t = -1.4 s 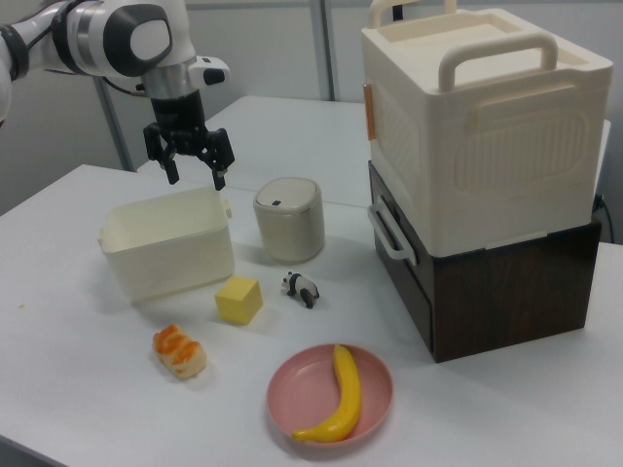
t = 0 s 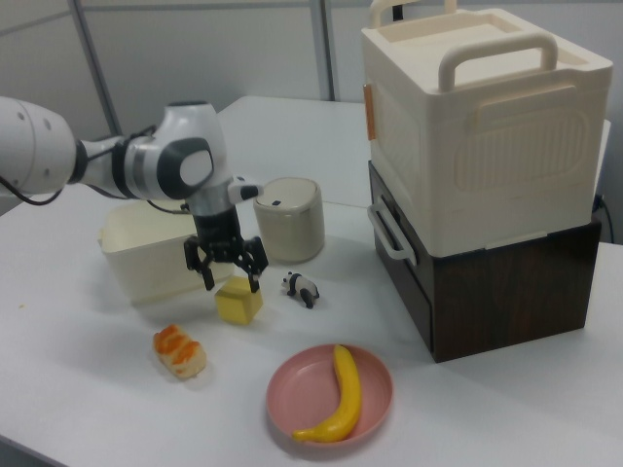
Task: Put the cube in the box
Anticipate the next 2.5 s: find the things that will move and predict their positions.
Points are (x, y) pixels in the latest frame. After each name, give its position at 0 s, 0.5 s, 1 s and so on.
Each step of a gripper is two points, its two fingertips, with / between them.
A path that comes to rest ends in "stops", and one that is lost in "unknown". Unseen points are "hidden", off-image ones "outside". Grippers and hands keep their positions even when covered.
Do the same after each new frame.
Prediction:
yellow cube: (238, 300) (225, 254) (211, 209) (175, 203) (163, 224) (170, 255)
gripper: (254, 291)/(213, 289) (258, 304)/(227, 304) (234, 223)/(206, 222) (174, 202)/(147, 200) (182, 196)/(140, 191) (210, 197)/(171, 192)

